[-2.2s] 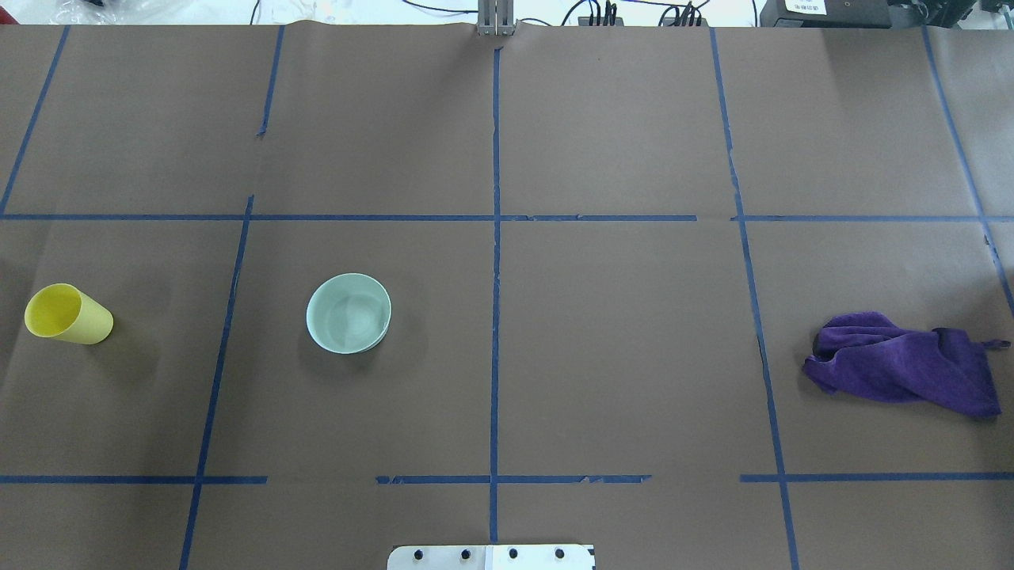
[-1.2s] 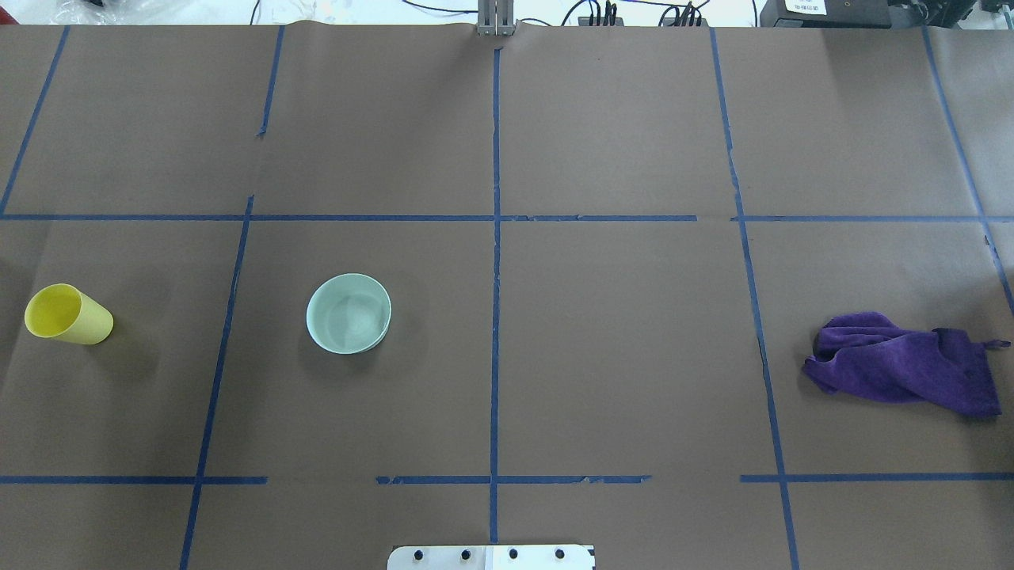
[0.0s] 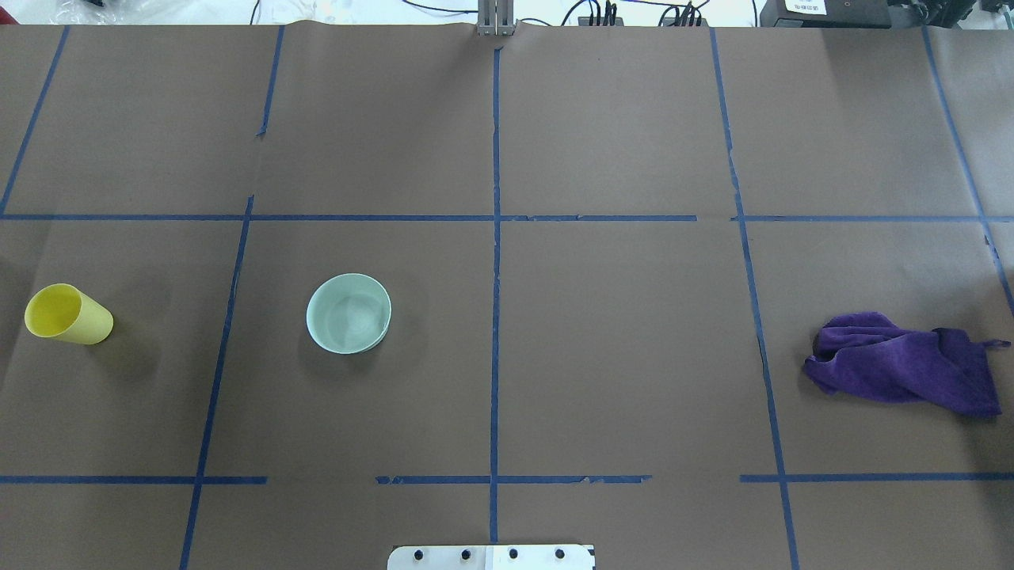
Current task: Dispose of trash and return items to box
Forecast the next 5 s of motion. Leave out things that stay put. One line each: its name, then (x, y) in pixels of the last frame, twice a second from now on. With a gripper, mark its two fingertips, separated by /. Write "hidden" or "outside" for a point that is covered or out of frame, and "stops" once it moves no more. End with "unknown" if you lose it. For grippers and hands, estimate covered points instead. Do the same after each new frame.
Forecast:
yellow cup: (68, 315) (68, 315) (68, 315) (68, 315) (74, 315) (15, 299) hidden hidden hidden hidden hidden

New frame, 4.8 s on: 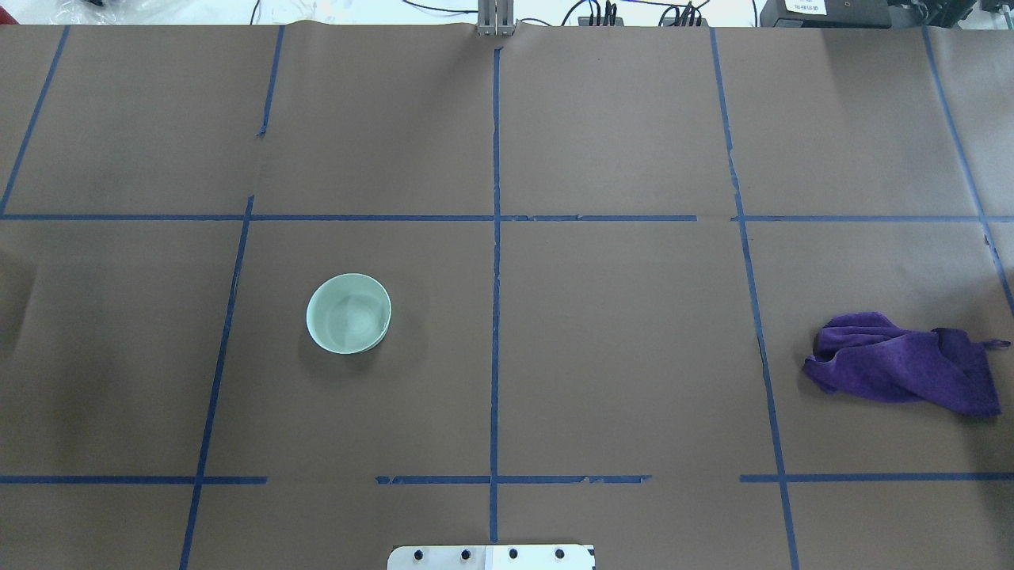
purple cloth: (905, 364) (905, 364) (905, 364) (905, 364) (904, 364) (902, 361) (927, 341) (966, 309) hidden hidden hidden
right gripper: outside outside (945, 263)/(947, 271) (865, 329)/(875, 339) (856, 367)/(866, 380) (883, 355)/(889, 364) outside outside outside outside outside

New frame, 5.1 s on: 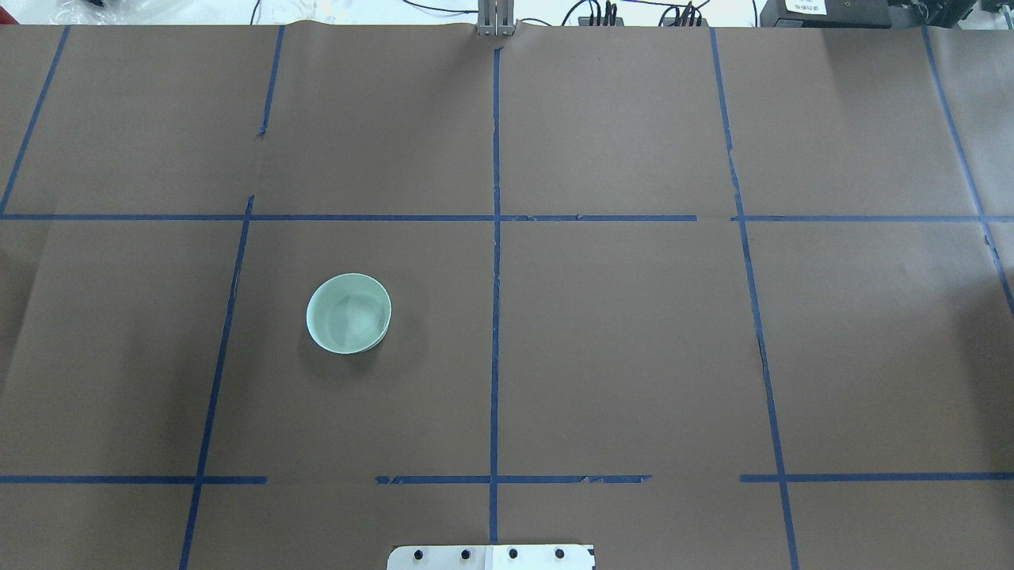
pale green bowl: (349, 314) (349, 314) (349, 314) (349, 314) (349, 314) (351, 312) (344, 295) (297, 244) (96, 187) hidden hidden
left gripper: outside outside (80, 191)/(74, 195) (228, 239)/(220, 246) (330, 283)/(321, 296) (337, 294)/(328, 308) (326, 285)/(319, 293) (269, 231)/(263, 238) outside outside outside

